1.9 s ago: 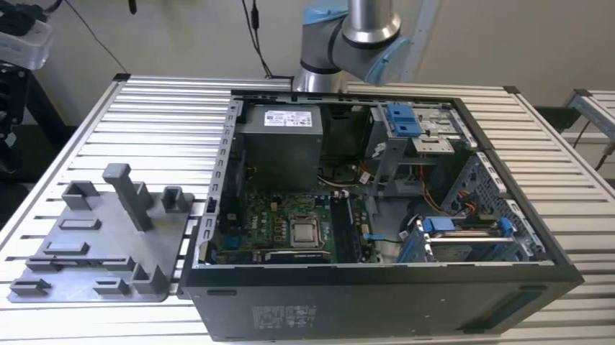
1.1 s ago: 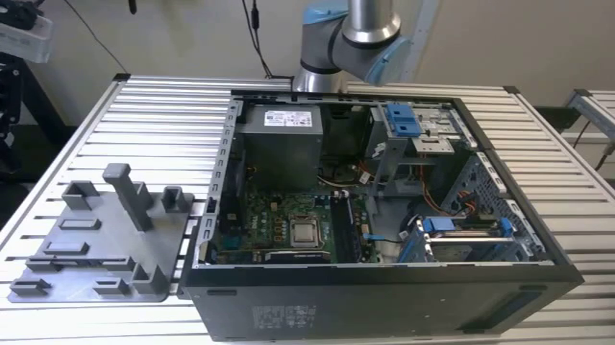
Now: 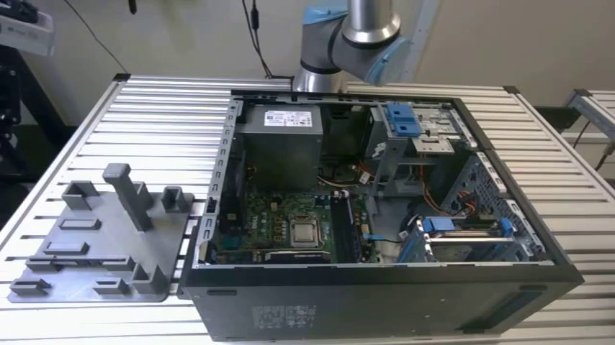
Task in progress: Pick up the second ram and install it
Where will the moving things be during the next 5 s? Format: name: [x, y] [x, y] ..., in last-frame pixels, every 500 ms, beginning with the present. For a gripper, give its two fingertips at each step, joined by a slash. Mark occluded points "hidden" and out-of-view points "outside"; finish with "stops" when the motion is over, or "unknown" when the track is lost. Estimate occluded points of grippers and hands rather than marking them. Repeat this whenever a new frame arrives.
gripper: [15, 173]/[15, 173] [18, 173]/[17, 174] [18, 173]/[17, 174] [19, 172]/[17, 174] [25, 163]/[10, 182] [27, 159]/[7, 185] [27, 159]/[7, 185] [29, 161]/[9, 188] [32, 165]/[13, 192] [35, 169]/[17, 195] [38, 172]/[19, 198]

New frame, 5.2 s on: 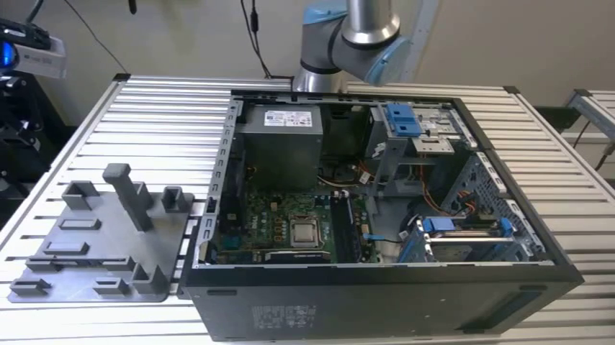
gripper: [38, 172]/[19, 198] [38, 172]/[20, 198] [40, 174]/[22, 200] [44, 179]/[26, 205] [48, 184]/[30, 209] [51, 188]/[34, 213] [54, 192]/[38, 217] [55, 195]/[39, 220] [57, 197]/[42, 223] [59, 200]/[44, 225] [61, 203]/[47, 228]

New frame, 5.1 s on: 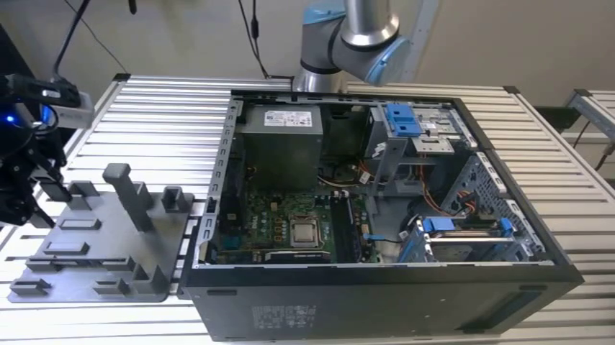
gripper: [62, 203]/[47, 228] [62, 204]/[47, 229] [62, 204]/[48, 229] [63, 205]/[49, 230] [64, 206]/[50, 231] [66, 208]/[51, 233] [67, 210]/[53, 235] [69, 213]/[56, 237] [72, 215]/[58, 240] [73, 218]/[60, 242] [75, 220]/[62, 244]

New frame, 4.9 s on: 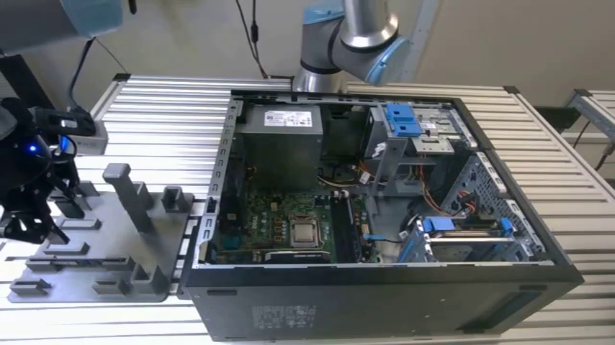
gripper: [75, 219]/[62, 244] [77, 221]/[64, 246] [78, 223]/[65, 248] [80, 226]/[68, 251] [81, 230]/[69, 255] [82, 234]/[69, 259] [83, 237]/[70, 261] [84, 239]/[72, 263] [82, 243]/[70, 267] [80, 247]/[68, 272] [81, 250]/[69, 275]

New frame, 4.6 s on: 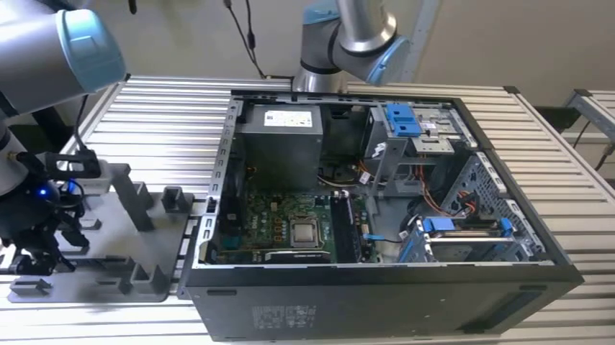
gripper: [80, 248]/[68, 272] [82, 251]/[70, 275] [83, 253]/[72, 277] [84, 254]/[73, 278] [84, 254]/[73, 278] [84, 254]/[73, 278] [84, 255]/[74, 277] [81, 261]/[77, 271] stops

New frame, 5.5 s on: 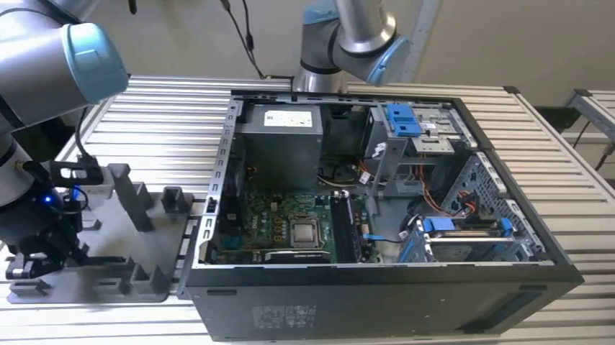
RAM stick: [77, 261] [75, 258] [74, 256] [72, 254] [70, 252] [69, 250] [67, 248] [64, 245] [62, 242] [60, 239] [59, 237]
gripper: [78, 262]/[76, 265] [74, 259]/[73, 262] [72, 257]/[71, 260] [71, 256]/[70, 259] [69, 254]/[68, 257] [67, 252]/[65, 254] [64, 249]/[63, 252] [62, 247]/[61, 250] [60, 244]/[58, 247] [56, 241]/[55, 243] [52, 237]/[51, 239]

